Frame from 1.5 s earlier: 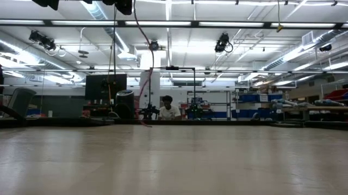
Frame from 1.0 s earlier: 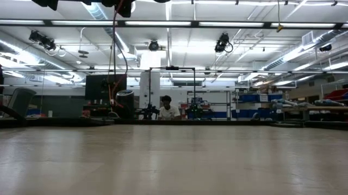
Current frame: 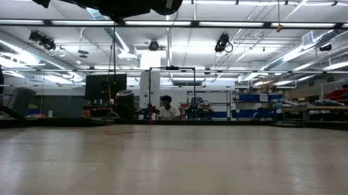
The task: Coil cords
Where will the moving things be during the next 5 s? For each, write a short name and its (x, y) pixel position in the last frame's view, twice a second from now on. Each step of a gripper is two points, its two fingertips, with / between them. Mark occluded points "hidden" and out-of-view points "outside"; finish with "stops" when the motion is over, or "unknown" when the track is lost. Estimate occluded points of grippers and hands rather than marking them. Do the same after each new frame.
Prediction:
black spool: (166, 0) (173, 5) (179, 11) (178, 14) (170, 15) (167, 9) (160, 6) (160, 11) (161, 18) stops
red cord: (146, 89) (164, 90) (182, 91) (189, 91) (188, 91) (187, 88) (176, 84) (186, 87) stops
robot's left gripper: (149, 11)/(148, 6) (137, 12)/(135, 8) (136, 18)/(135, 14) (139, 21)/(138, 17) (146, 25)/(147, 22) (151, 7)/(150, 1) (155, 13)/(154, 9) (153, 16)/(153, 16) (152, 22)/(152, 22) stops
robot's right gripper: outside outside (190, 3)/(190, 3) (188, 20)/(188, 20) (180, 12)/(180, 12) (177, 6)/(177, 6) (169, 4)/(169, 4) (175, 4)/(176, 6) (177, 26)/(178, 28) (170, 56)/(171, 57) (169, 54)/(171, 56)

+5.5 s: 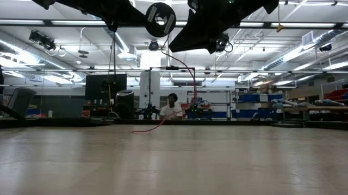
robot's right gripper: (170, 48)/(172, 50) (172, 50)/(173, 52) (173, 51)/(174, 54) (173, 53)/(174, 54) (174, 53)/(175, 55) (175, 51)/(176, 52) (174, 46)/(176, 48) (174, 51)/(176, 53) (171, 66)/(173, 68) stops

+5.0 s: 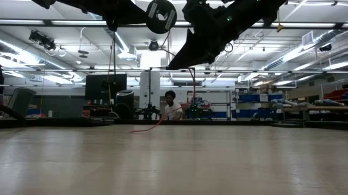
black spool: (161, 16) (161, 17) (161, 17) (159, 22) (159, 24) (159, 21) (157, 28) (154, 38) (151, 49) (144, 63) (141, 59)
red cord: (187, 88) (187, 89) (191, 91) (212, 64) (196, 43) (239, 81) (239, 81) (221, 53) (204, 25) (189, 5) (185, 20)
robot's left gripper: (152, 20)/(152, 20) (152, 20)/(152, 20) (152, 20)/(152, 20) (150, 26)/(150, 26) (149, 26)/(149, 26) (150, 24)/(150, 24) (148, 31)/(148, 31) (144, 40)/(144, 40) (150, 36)/(150, 36) (135, 65)/(135, 65) (131, 57)/(131, 57)
robot's right gripper: (171, 67)/(172, 68) (172, 63)/(173, 64) (177, 68)/(178, 68) (204, 40)/(204, 40) outside (221, 61)/(221, 61) (249, 78)/(250, 78) (238, 18)/(238, 18) outside outside outside

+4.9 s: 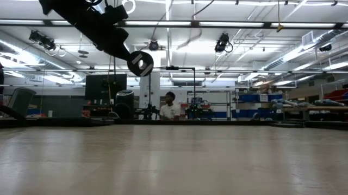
black spool: (140, 63) (145, 44) (158, 19) (164, 17) (164, 29) (168, 43) (172, 40) (175, 34) (181, 41) (183, 46) (173, 33)
red cord: (182, 5) (198, 76) (183, 99) (177, 110) (179, 112) (181, 114) (181, 114) (181, 112) (183, 113) (183, 114) (181, 112)
robot's left gripper: (133, 60)/(133, 60) (138, 42)/(138, 42) (156, 9)/(156, 9) (158, 14)/(158, 14) (153, 37)/(153, 37) (162, 45)/(162, 45) (165, 43)/(165, 43) (168, 37)/(168, 37) (160, 44)/(160, 43) (149, 44)/(149, 41) (154, 38)/(153, 34)
robot's right gripper: outside (182, 59)/(182, 61) (236, 99)/(235, 101) (196, 28)/(197, 30) (185, 43)/(186, 45) (184, 36)/(184, 39) (184, 37)/(184, 39) (184, 39)/(184, 40) (190, 49)/(190, 49) (191, 51)/(191, 51) (180, 39)/(180, 39)

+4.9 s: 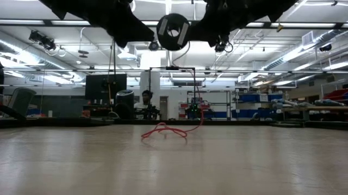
black spool: (173, 32) (170, 37) (166, 41) (162, 46) (162, 45) (162, 43) (160, 47) (162, 43) (160, 42) (155, 43) (149, 49)
red cord: (181, 112) (181, 113) (180, 113) (179, 114) (179, 114) (179, 113) (179, 109) (176, 106) (176, 110) (177, 112) (178, 98)
robot's left gripper: (153, 39)/(153, 35) (155, 39)/(154, 35) (156, 41)/(156, 41) (155, 44)/(155, 44) (155, 42)/(155, 42) (156, 39)/(156, 39) (153, 45)/(153, 45) (155, 41)/(155, 41) (155, 37)/(155, 37) (149, 38)/(149, 38) (140, 48)/(140, 48)
robot's right gripper: (183, 38)/(183, 38) (173, 42)/(173, 42) (169, 44)/(170, 45) (186, 45)/(186, 47) (179, 57)/(180, 58) (177, 53)/(177, 54) (177, 35)/(177, 35) (165, 24)/(165, 24) (148, 50)/(148, 50) (184, 68)/(184, 68) (191, 20)/(191, 20)

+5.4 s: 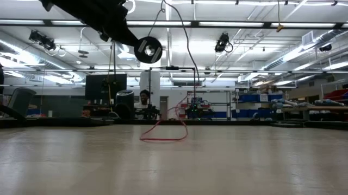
black spool: (148, 50) (154, 36) (156, 28) (154, 18) (146, 40) (142, 49) (143, 43) (148, 28) (152, 8) (151, 0) (150, 0)
red cord: (179, 84) (186, 88) (190, 113) (190, 110) (190, 107) (187, 79) (203, 93) (208, 115) (198, 121) stops
robot's left gripper: (142, 45)/(142, 45) (147, 33)/(147, 33) (148, 26)/(148, 26) (146, 16)/(146, 16) (138, 38)/(138, 38) (135, 44)/(135, 44) (137, 39)/(137, 39) (142, 26)/(142, 26) (147, 0)/(147, 0) outside outside
robot's right gripper: outside outside (162, 68)/(162, 68) (187, 70)/(187, 70) (204, 58)/(204, 58) outside outside (163, 43)/(163, 44) (215, 50)/(214, 55) (184, 2)/(184, 4) (171, 1)/(171, 3)

